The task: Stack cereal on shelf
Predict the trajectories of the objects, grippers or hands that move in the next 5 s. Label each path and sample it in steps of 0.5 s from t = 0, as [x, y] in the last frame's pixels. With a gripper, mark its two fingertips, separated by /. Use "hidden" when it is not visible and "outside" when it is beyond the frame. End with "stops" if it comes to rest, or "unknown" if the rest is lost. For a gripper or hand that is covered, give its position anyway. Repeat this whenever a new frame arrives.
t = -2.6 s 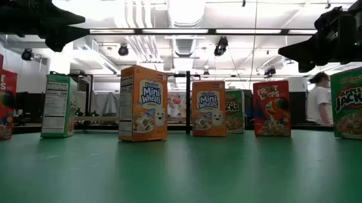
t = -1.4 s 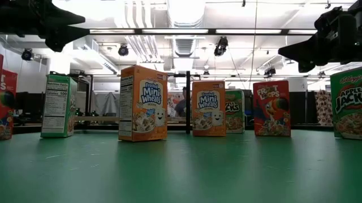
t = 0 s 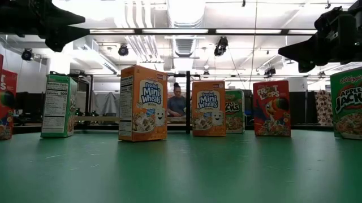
robot's left gripper: [90, 33]/[86, 23] [90, 33]/[86, 23] [91, 24]/[86, 8] [101, 4]/outside [112, 6]/outside [115, 5]/outside outside outside outside stops
robot's right gripper: [277, 63]/[277, 63] [277, 63]/[277, 63] [275, 54]/[275, 54] [268, 40]/[268, 40] [244, 30]/[244, 30] [217, 41]/[217, 41] [208, 49]/[208, 49] [207, 48]/[207, 48] [210, 49]/[210, 50] [207, 70]/[208, 73] [207, 85]/[208, 88]

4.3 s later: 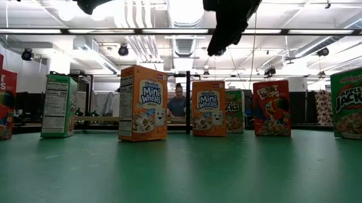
orange Mini Wheats cereal box: [209, 109] [209, 109] [209, 109] [203, 99] [188, 74] [173, 50] [158, 39] [143, 48] hidden hidden hidden
robot's left gripper: outside outside outside [121, 1]/outside outside [109, 6]/outside [102, 4]/outside stops
robot's right gripper: [208, 56]/[209, 59] [207, 85]/[208, 86] [207, 86]/[207, 88] [207, 93]/[207, 94] [201, 77]/[202, 79] [178, 34]/[180, 39] [163, 19]/[166, 22] [145, 36]/[148, 36] [138, 69]/[141, 68] [137, 84]/[141, 83] [136, 82]/[141, 81]

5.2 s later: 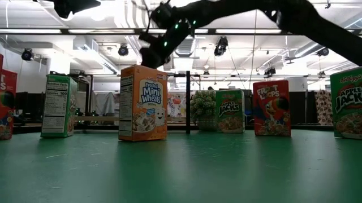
robot's left gripper: [102, 5]/outside [111, 16]/[113, 8] [125, 15]/[127, 6] [133, 9]/[135, 4] [145, 27]/[146, 25] [146, 36]/[145, 34] [132, 44]/[128, 44] [139, 48]/[135, 50] [145, 61]/[141, 63] [146, 64]/[141, 67] [147, 70]/[141, 75]
robot's right gripper: [137, 72]/[142, 71] [159, 43]/[160, 43] [178, 42]/[178, 42] [200, 40]/[200, 40] [217, 37]/[217, 37] [229, 20]/[229, 20] [232, 18]/[232, 18] [231, 19]/[231, 19] [231, 24]/[231, 24] [230, 28]/[230, 28] [230, 28]/[230, 28]

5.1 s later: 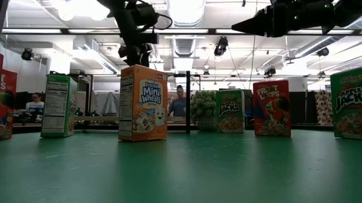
robot's left gripper: [148, 73]/[142, 77] [146, 84]/[141, 87] [144, 84]/[141, 86] [141, 85]/[138, 86] [121, 82]/[118, 83] [116, 82]/[114, 83] [113, 85]/[111, 86] [111, 87]/[109, 88] [111, 87]/[108, 89] [110, 85]/[107, 87] [129, 68]/[130, 69]

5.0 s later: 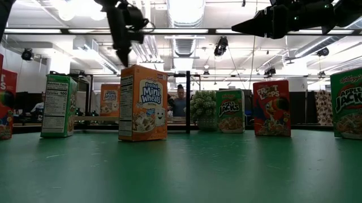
orange Mini Wheats cereal box: [113, 100] [111, 100] [109, 100] [106, 100] [102, 100] stops
robot's left gripper: [129, 68]/[130, 69] [127, 88]/[127, 88] [119, 90]/[119, 90] [114, 90]/[114, 90] [114, 79]/[114, 79] [96, 84]/[96, 84] [99, 92]/[99, 92] [96, 92]/[96, 92] [95, 100]/[95, 100] [95, 101]/[95, 101] [92, 99]/[92, 99]

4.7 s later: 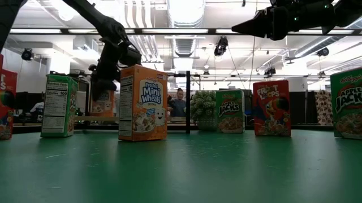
robot's left gripper: [93, 99]/[93, 99] [92, 99]/[92, 99] [92, 99]/[92, 99] [103, 86]/[103, 86] [144, 49]/[144, 49] [137, 45]/[137, 45] [129, 29]/[129, 29] [127, 25]/[127, 25] stops
robot's right gripper: [231, 29]/[231, 29] [231, 29]/[231, 29] [231, 29]/[231, 29] [231, 29]/[231, 29] [230, 29]/[230, 29] [230, 20]/[230, 20] [213, 22]/[213, 22] [222, 41]/[222, 41] [226, 45]/[226, 45] [229, 61]/[231, 62] [229, 91]/[231, 93]

